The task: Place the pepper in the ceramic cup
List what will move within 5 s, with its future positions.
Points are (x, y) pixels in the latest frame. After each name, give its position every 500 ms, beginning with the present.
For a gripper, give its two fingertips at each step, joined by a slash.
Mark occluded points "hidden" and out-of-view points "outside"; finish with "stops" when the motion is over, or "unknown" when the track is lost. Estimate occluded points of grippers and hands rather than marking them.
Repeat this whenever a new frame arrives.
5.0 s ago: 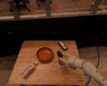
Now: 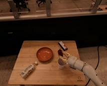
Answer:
robot's right gripper: (60, 56)/(62, 53) (61, 55)/(62, 54) (60, 57)/(63, 52) (61, 55)/(62, 53) (61, 55)/(62, 53) (62, 55)/(63, 53) (62, 55)/(63, 53) (63, 54)/(64, 53) stops

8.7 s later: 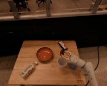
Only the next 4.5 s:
dark red pepper: (62, 53) (62, 53) (62, 53) (62, 53) (62, 53) (62, 54) (63, 55) (65, 56) (64, 57) (63, 58)
robot's right gripper: (63, 54)/(63, 53) (63, 54)/(64, 53) (63, 54)/(64, 53) (63, 54)/(63, 53) (63, 54)/(63, 53) (63, 55)/(63, 54) (65, 57)/(65, 56) (65, 58)/(66, 57) (63, 61)/(67, 54) (62, 64)/(68, 53)

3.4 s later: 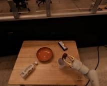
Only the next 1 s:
robot's right gripper: (65, 57)/(66, 57) (63, 60)/(67, 54) (62, 64)/(68, 53)

